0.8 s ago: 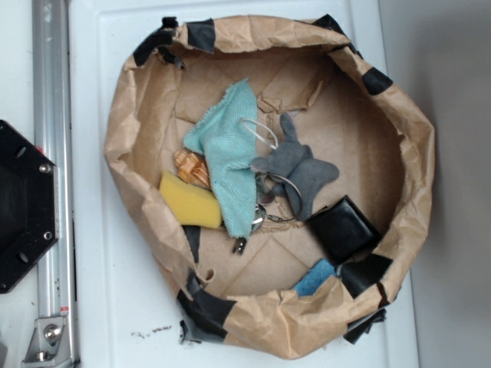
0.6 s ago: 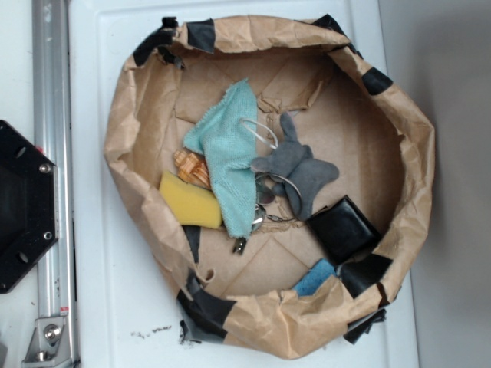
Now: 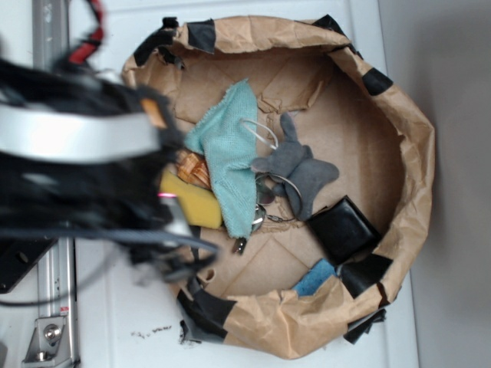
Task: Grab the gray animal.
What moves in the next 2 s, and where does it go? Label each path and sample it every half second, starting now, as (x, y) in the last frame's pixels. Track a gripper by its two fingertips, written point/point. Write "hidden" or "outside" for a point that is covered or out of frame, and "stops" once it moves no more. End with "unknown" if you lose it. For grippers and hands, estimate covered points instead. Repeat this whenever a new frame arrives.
teal cloth: (228, 153) (228, 153) (228, 153) (226, 153) (217, 149)
metal keys on ring: (263, 209) (263, 209) (263, 209) (262, 208) (253, 201)
robot's right gripper: (130, 137)/(164, 232) (267, 177)/(266, 264) (339, 127)/(318, 206) (326, 118)/(318, 190) (286, 143)/(280, 209)

